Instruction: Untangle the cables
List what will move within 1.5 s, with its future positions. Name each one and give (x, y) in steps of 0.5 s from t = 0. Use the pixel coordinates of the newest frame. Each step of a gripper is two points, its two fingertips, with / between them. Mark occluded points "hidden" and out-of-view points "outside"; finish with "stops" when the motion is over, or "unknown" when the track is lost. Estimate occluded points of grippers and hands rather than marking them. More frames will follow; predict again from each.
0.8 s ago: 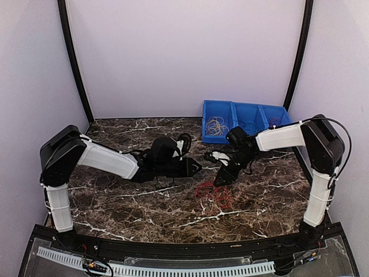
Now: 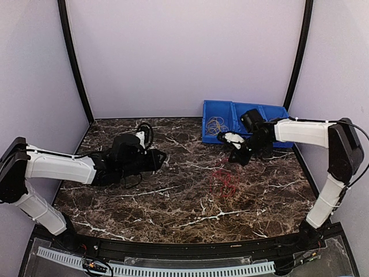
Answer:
red cable: (224, 181) (261, 118) (276, 112) (278, 119)
robot's left gripper: (159, 156)/(166, 155) (158, 160)/(164, 159) (157, 164)/(163, 163) (157, 164)/(163, 164)
robot's right gripper: (230, 160)/(231, 159) (283, 100)/(284, 100) (284, 112)/(284, 112) (287, 108)/(291, 108)

